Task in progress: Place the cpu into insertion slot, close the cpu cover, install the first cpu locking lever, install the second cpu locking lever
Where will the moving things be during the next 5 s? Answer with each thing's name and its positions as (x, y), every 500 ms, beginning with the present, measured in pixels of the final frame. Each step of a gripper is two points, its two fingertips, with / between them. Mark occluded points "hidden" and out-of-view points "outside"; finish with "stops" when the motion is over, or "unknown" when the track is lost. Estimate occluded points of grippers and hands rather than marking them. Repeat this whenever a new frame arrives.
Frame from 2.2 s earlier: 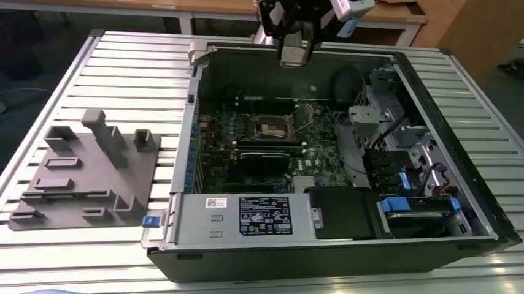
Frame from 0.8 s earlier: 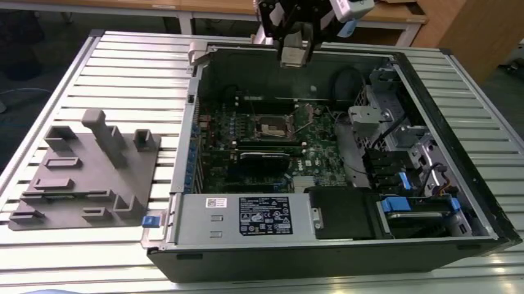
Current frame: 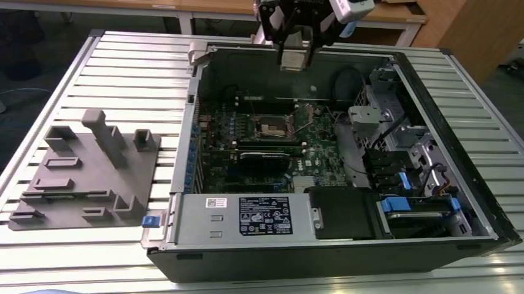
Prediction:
square silver CPU: (292, 60) (292, 64) (292, 66) (292, 67) (291, 69) (290, 73) (290, 75) stops
gripper: (306, 63)/(281, 61) (306, 65)/(281, 64) (305, 67)/(280, 65) (305, 68)/(280, 66) (304, 71)/(280, 69) (303, 75)/(279, 73) (303, 76)/(279, 75) (303, 76)/(279, 75) (303, 78)/(279, 76) stops

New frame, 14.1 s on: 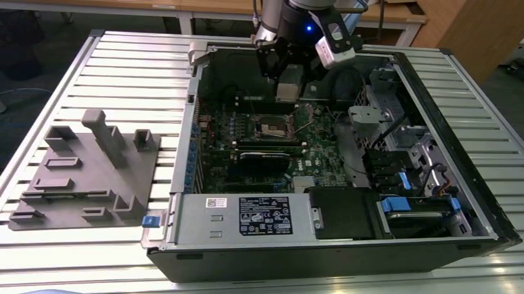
square silver CPU: (287, 92) (287, 93) (287, 94) (287, 95) (287, 95) (286, 96) (286, 97) (285, 99) (285, 100) (282, 101) (281, 102)
gripper: (299, 93)/(276, 92) (299, 94)/(276, 93) (299, 95)/(276, 93) (299, 95)/(276, 94) (298, 96)/(276, 95) (298, 97)/(276, 96) (298, 99)/(275, 98) (298, 100)/(275, 99) (297, 100)/(275, 99) (294, 101)/(272, 100) (292, 104)/(270, 103)

